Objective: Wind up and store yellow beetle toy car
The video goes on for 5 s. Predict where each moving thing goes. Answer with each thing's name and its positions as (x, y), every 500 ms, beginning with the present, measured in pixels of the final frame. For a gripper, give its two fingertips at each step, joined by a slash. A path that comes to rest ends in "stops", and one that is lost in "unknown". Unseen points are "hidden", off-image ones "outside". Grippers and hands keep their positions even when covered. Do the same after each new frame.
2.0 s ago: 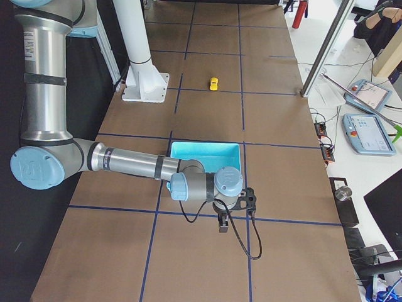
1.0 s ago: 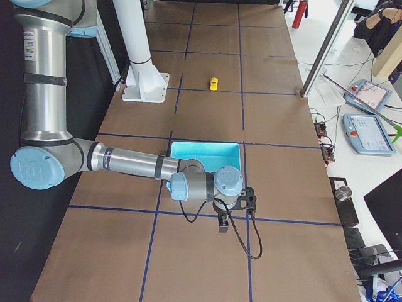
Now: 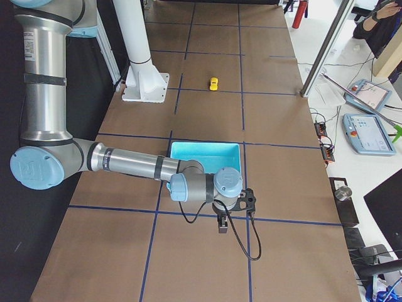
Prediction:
robot's left gripper: outside outside (238, 16)/(229, 21) (228, 40)/(216, 42) (223, 57)/(209, 58) (220, 71)/(207, 70) (215, 79)/(201, 78) (218, 81)/(205, 80) (219, 82)/(207, 81) stops

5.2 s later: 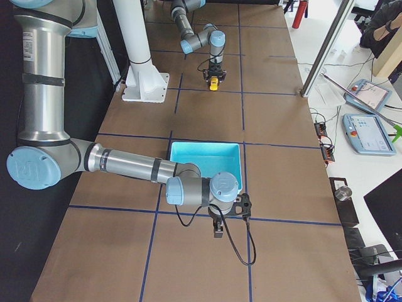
robot's left gripper: (216, 84)/(207, 84) (214, 84)/(209, 84) (216, 83)/(210, 83) (219, 83)/(213, 83) (218, 80)/(212, 80) (213, 85)/(207, 84) (211, 87)/(205, 87) (211, 86)/(205, 86) (209, 83)/(203, 82) (208, 79)/(202, 78) (209, 76)/(203, 75)

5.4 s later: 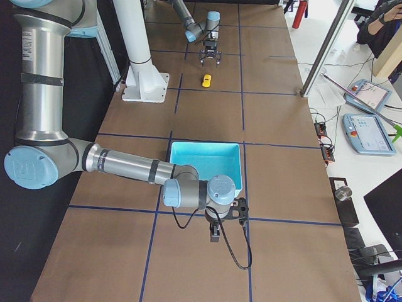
yellow beetle toy car: (207, 81) (201, 111) (197, 135) hidden hidden hidden hidden hidden (196, 143) stops
robot's left gripper: (213, 68)/(202, 68) (218, 57)/(206, 57) (223, 49)/(211, 49) (227, 33)/(215, 35) (227, 9)/(217, 13) outside outside outside outside outside outside
robot's right gripper: (213, 214)/(213, 236) (213, 213)/(213, 236) (213, 213)/(214, 236) (215, 212)/(215, 235) (223, 202)/(225, 224) (233, 169)/(240, 189) (230, 129)/(240, 145) (218, 109)/(231, 123) (210, 101)/(225, 111) (199, 101)/(214, 108) (193, 111)/(209, 115)

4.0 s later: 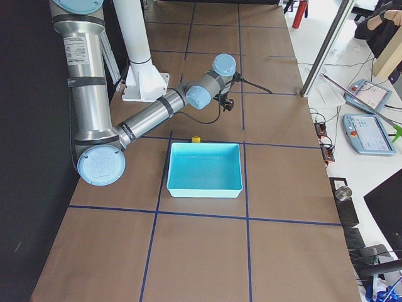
robot's right gripper: (209, 100)/(224, 110) (198, 102)/(213, 109) (194, 112)/(210, 116) (195, 121)/(212, 122) (190, 128)/(207, 127) (189, 133)/(206, 131) (187, 136)/(204, 135) (187, 139)/(203, 137) (188, 141)/(204, 140) (187, 144)/(203, 143) (190, 146)/(201, 145)

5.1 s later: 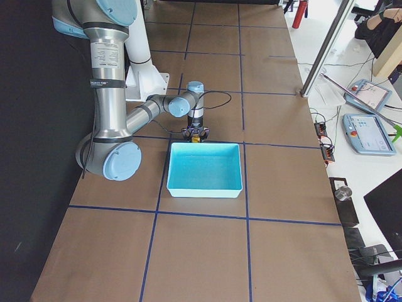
yellow beetle toy car: (196, 143) (197, 139) (200, 134) (206, 123) (204, 141) (202, 160) (200, 164) (198, 168) stops
robot's right gripper: (190, 146)/(200, 145) (191, 145)/(199, 145) (196, 132)/(204, 132) (202, 123)/(211, 123) (202, 136)/(211, 136) (198, 159)/(207, 158) (196, 168)/(206, 168) (195, 168)/(205, 169) (191, 165)/(207, 166) (196, 158)/(215, 160) (213, 158)/(232, 164)

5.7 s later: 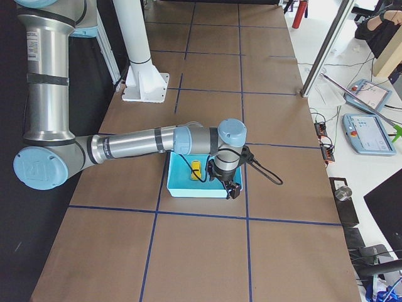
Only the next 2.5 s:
robot's right gripper: (212, 181)/(228, 197) (208, 192)/(211, 214) (204, 197)/(202, 221) (203, 201)/(200, 224) stops

